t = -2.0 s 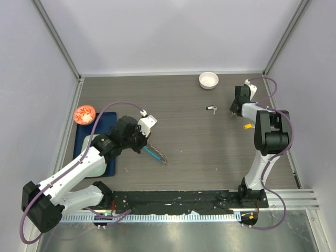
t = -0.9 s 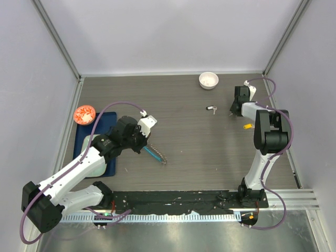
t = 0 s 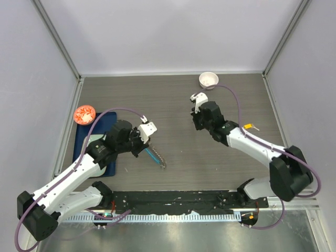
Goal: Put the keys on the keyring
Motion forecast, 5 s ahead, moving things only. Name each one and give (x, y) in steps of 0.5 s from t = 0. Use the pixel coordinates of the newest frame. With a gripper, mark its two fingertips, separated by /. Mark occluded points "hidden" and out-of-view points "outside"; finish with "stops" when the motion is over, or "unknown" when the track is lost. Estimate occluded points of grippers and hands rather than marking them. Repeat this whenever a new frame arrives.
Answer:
large keyring with blue handle: (155, 154) (157, 154) (160, 154) (161, 154) (164, 154) (166, 157) stops
robot's left gripper: (149, 145)/(149, 145) (154, 142)/(154, 142) (159, 144)/(159, 144) (161, 145)/(161, 145) (162, 145)/(162, 145) (164, 147)/(164, 147) (165, 149)/(165, 149) stops
robot's right gripper: (195, 119)/(195, 119) (177, 136)/(177, 135) (169, 144)/(169, 143) (168, 146)/(168, 146) (168, 147)/(168, 146) (169, 147)/(169, 146) (172, 150)/(172, 149) stops

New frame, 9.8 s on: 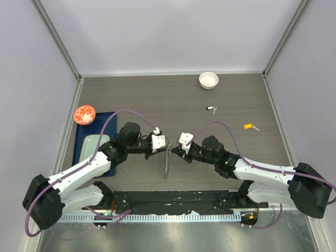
silver key with green tag: (171, 149) (171, 149) (171, 150) (171, 151) (172, 152) (172, 153) (173, 152) stops
robot's right gripper: (172, 150)/(172, 150) (171, 150)/(172, 150) (171, 151)/(172, 150) (171, 152)/(171, 151) (172, 152)/(172, 151) (172, 154)/(172, 153) (173, 153)/(173, 151) (176, 153)/(178, 148) (176, 155)/(177, 151) stops

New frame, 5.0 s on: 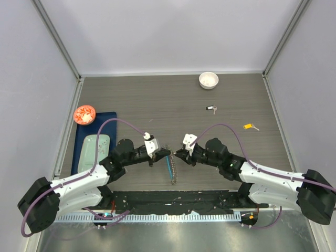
large keyring with blue handle: (171, 164) (171, 164) (171, 164) (171, 164) (171, 164) (171, 162) (171, 160) (172, 157) (175, 160) (175, 160) (171, 159)
silver key with green tag: (175, 153) (175, 154) (174, 154) (173, 154) (174, 154) (173, 154) (175, 152) (180, 147) (193, 140) (201, 138) (200, 139)
key with black fob: hidden hidden hidden hidden hidden hidden hidden (162, 155) (153, 159) hidden hidden
robot's left gripper: (171, 152)/(171, 152) (170, 152)/(170, 152) (171, 152)/(171, 152) (171, 152)/(171, 152) (171, 152)/(171, 152) (170, 152)/(170, 152) (165, 151)/(165, 151) (170, 143)/(170, 143) (180, 134)/(182, 136) (177, 145)/(186, 150) (171, 161)/(180, 166)
robot's right gripper: (175, 154)/(176, 152) (174, 157)/(175, 154) (173, 157)/(174, 154) (173, 155)/(173, 154) (174, 156)/(174, 156) (174, 155)/(174, 154) (175, 153)/(176, 153) (180, 146)/(181, 146) (197, 137)/(197, 137) (202, 137)/(202, 136) (202, 137)/(202, 137)

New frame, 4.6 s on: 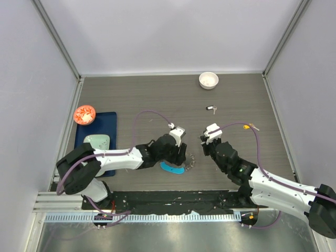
large keyring with blue handle: (175, 160) (170, 159) (163, 158) (159, 158) stops
silver key with green tag: (201, 138) (199, 139) (194, 143) (186, 149) (186, 146) (192, 141) (195, 141) (195, 141) (195, 142) (196, 146) (199, 151)
key with black fob: hidden (146, 162) hidden hidden hidden (138, 160) (138, 160) hidden (138, 160) stops
robot's left gripper: (176, 153)/(185, 158) (168, 160)/(178, 165) (148, 155)/(159, 159) (152, 148)/(162, 154) (152, 144)/(163, 150) (153, 140)/(164, 142) (159, 143)/(169, 146) (167, 147)/(171, 148) (165, 145)/(170, 146) (156, 134)/(167, 137) (136, 137)/(150, 141)
robot's right gripper: (202, 137)/(202, 136) (202, 137)/(202, 137) (197, 141)/(197, 141) (185, 150)/(185, 150) (186, 146)/(186, 146) (194, 138)/(194, 138) (196, 140)/(197, 140) (196, 140)/(197, 140) (196, 140)/(197, 140) (196, 142)/(197, 142) (199, 154)/(199, 154)

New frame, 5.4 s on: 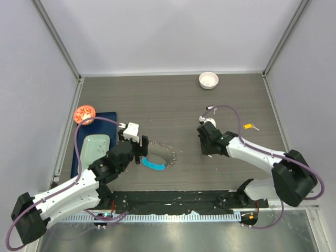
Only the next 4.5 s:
silver key with green tag: (209, 155) hidden hidden hidden hidden (187, 131) hidden hidden hidden hidden
robot's left gripper: (134, 136)/(148, 140) (134, 137)/(148, 140) (134, 137)/(148, 141) (134, 137)/(148, 141) (134, 137)/(148, 141) (134, 137)/(148, 141) (127, 137)/(146, 140) stops
robot's right gripper: (205, 151)/(205, 151) (201, 140)/(202, 140) (193, 133)/(193, 132) (187, 131)/(187, 131) (182, 133)/(185, 131) (174, 126)/(186, 115) (162, 146)/(171, 135) (160, 149)/(166, 141) (164, 157)/(168, 152) (164, 149)/(168, 144)

